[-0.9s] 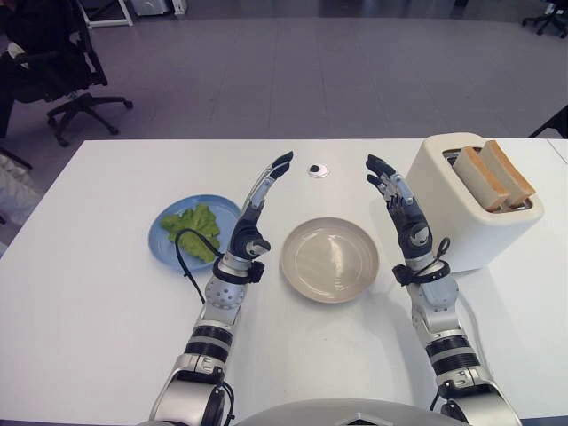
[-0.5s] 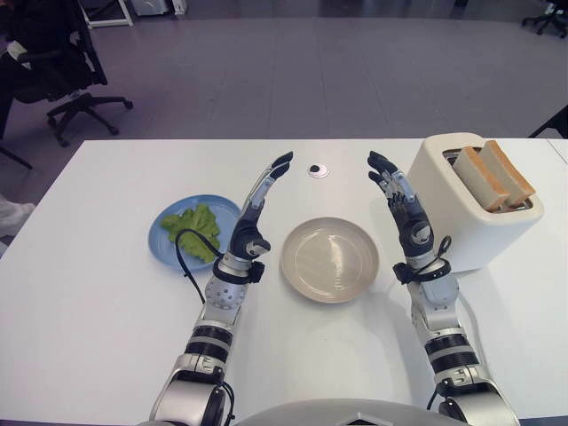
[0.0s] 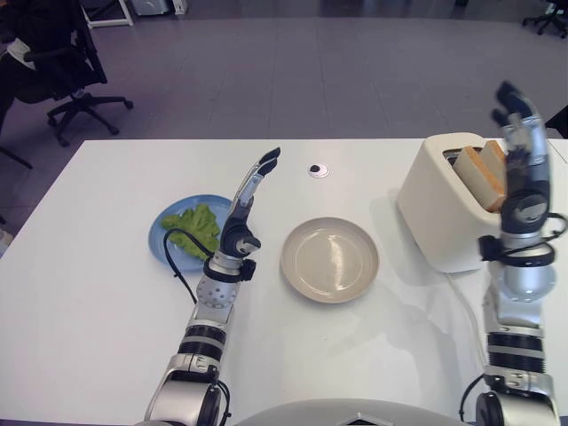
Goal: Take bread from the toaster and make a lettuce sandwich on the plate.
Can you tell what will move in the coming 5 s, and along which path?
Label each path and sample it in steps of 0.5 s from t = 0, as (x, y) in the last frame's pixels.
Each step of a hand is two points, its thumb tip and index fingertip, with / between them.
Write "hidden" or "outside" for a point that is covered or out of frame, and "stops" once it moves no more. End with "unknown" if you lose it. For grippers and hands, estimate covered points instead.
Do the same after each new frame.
slice of white bread: (499, 181) (501, 180) (501, 177) (537, 152) (412, 199) (359, 239) (335, 273) (326, 287) stops
slice of white bread: (475, 187) (475, 187) (475, 187) (475, 187) (475, 187) (475, 187) (475, 187) (475, 187) (475, 187) (476, 178) (479, 156)
green lettuce leaf: (193, 232) (193, 232) (193, 232) (193, 232) (193, 232) (199, 229) (206, 225) (239, 236) (290, 256) (321, 268) (321, 269)
beige plate: (329, 259) (329, 259) (329, 259) (329, 259) (329, 259) (327, 269) (325, 281) (324, 286) stops
left robot hand: (258, 245)/(277, 160) (261, 244)/(277, 162) (262, 244)/(277, 163) (233, 228)/(231, 150) (219, 249)/(203, 205) (220, 247)/(208, 217) (222, 236)/(218, 213) (253, 247)/(255, 228) (302, 272)/(308, 255) (318, 284)/(329, 255) (283, 276)/(302, 214)
right robot hand: (540, 209)/(500, 93) (522, 199)/(516, 143) (511, 189)/(525, 172) outside (399, 190)/(410, 178) (377, 212)/(380, 188) (349, 240)/(342, 201) (383, 231)/(383, 180) (458, 198)/(478, 136) (506, 172)/(535, 112) (514, 156)/(536, 118)

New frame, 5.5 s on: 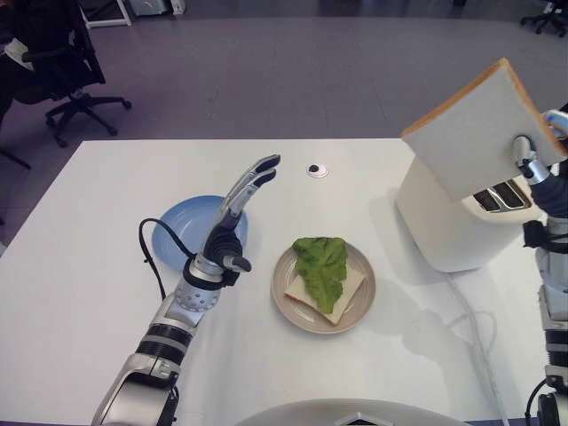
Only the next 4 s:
slice of white bread: (326, 287) (326, 287) (327, 295) (336, 290) (334, 286) (331, 261) (329, 231) (331, 210) (331, 210)
slice of white bread: (482, 133) (343, 252) (325, 283) (330, 285) (328, 279) (326, 254) (327, 224) (331, 204) (331, 204)
green lettuce leaf: (321, 270) (321, 270) (323, 276) (334, 272) (331, 267) (330, 244) (332, 216) (339, 196) (339, 196)
beige plate: (324, 286) (324, 286) (327, 292) (337, 288) (333, 283) (329, 259) (329, 230) (333, 209) (333, 209)
left robot hand: (248, 267)/(275, 172) (207, 333)/(290, 235) (300, 326)/(338, 272) (324, 311)/(340, 288) (314, 311)/(330, 274) (316, 306)/(326, 286) (310, 287)/(313, 268) (248, 248)/(262, 180) (233, 250)/(261, 169)
right robot hand: (521, 140)/(538, 124) (366, 241)/(370, 223) (343, 272)/(342, 252) (360, 267)/(359, 252) (374, 248)/(372, 241) (357, 274)/(354, 267) (346, 283)/(342, 275) (443, 231)/(399, 156) (457, 227)/(399, 153)

